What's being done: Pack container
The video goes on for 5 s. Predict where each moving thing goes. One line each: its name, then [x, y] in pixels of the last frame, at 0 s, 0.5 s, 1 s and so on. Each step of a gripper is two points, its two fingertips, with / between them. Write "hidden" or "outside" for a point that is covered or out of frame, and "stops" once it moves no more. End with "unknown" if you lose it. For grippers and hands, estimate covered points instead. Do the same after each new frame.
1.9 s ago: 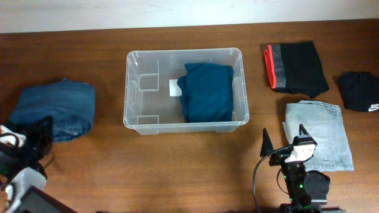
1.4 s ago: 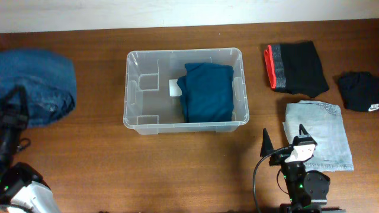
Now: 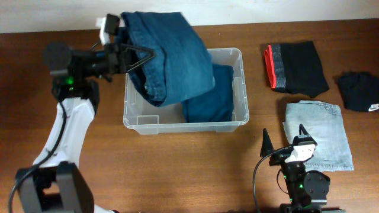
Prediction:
dark blue folded jeans: [168, 58] [172, 67] [174, 76] [167, 84] [157, 88] stops
left gripper: [155, 53]/[152, 57] [159, 55]/[157, 59] [162, 54]/[160, 59] [146, 46]/[147, 54] [117, 39]/[121, 47] [111, 38]/[113, 43] [70, 8]/[79, 8] [56, 23]/[59, 31] [44, 28]/[56, 39] [92, 40]/[100, 52] [135, 60]/[134, 71]

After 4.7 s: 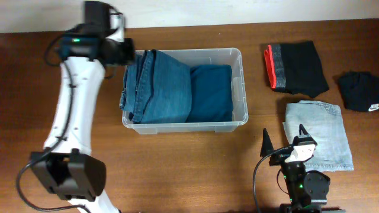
left gripper: [129, 52]/[129, 64] [139, 65]/[137, 75] [148, 78]/[144, 86] [159, 91]/[153, 96] [174, 86]/[166, 90] [188, 81]/[178, 83] [187, 84]/[177, 85] [175, 91]/[165, 93] [170, 95]/[160, 97] [168, 93]/[158, 96] [160, 80]/[150, 82]

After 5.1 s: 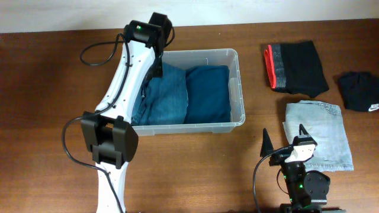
left gripper: [159, 77]/[148, 79] [159, 88]/[148, 91] [159, 90]/[149, 93] [159, 90]/[147, 93] [159, 87]/[147, 92] [159, 84]/[148, 89] [159, 84]/[147, 89] [157, 89]/[145, 94] [156, 93]/[142, 98] [156, 84]/[144, 88] [159, 68]/[148, 70]

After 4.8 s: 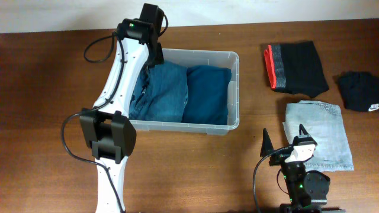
left gripper: [159, 65]/[148, 67] [159, 72]/[148, 75] [157, 72]/[146, 76] [155, 72]/[144, 77] [154, 87]/[141, 93] [153, 91]/[140, 97] [155, 88]/[141, 94] [153, 72]/[140, 75] [134, 50]/[120, 56] [84, 47]/[68, 59] [63, 50]/[47, 62]

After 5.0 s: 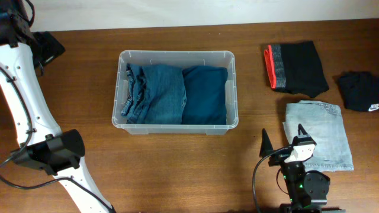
light blue folded jeans: [318, 137] [318, 137] [318, 137] [318, 137] [318, 137] [318, 137] [318, 137] [318, 137] [312, 134] [309, 131] [308, 129]
right gripper: [264, 129]/[300, 124] [255, 132]/[287, 120] [280, 123]/[318, 120] [288, 124]/[311, 112] [295, 123]/[305, 105] [295, 114]/[306, 96] [323, 123]/[330, 109] [319, 128]/[326, 115] [316, 130]/[319, 117] [314, 127]/[316, 113] [316, 122]/[319, 109]

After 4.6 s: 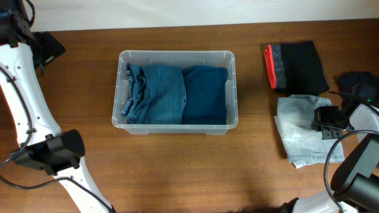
light blue folded jeans: [309, 130] [308, 129] [308, 128] [307, 127] [302, 126] [298, 125] [293, 125] [287, 124] [281, 123] [274, 121] [267, 118]
right gripper: [313, 127]/[316, 112] [316, 120]/[320, 108] [319, 114]/[323, 103] [320, 109]/[324, 100] [315, 112]/[315, 105] [309, 115]/[306, 109] [303, 117]/[298, 113] [299, 118]/[295, 114] [295, 118]/[292, 115] [290, 118]/[287, 115] [285, 115]/[283, 112]

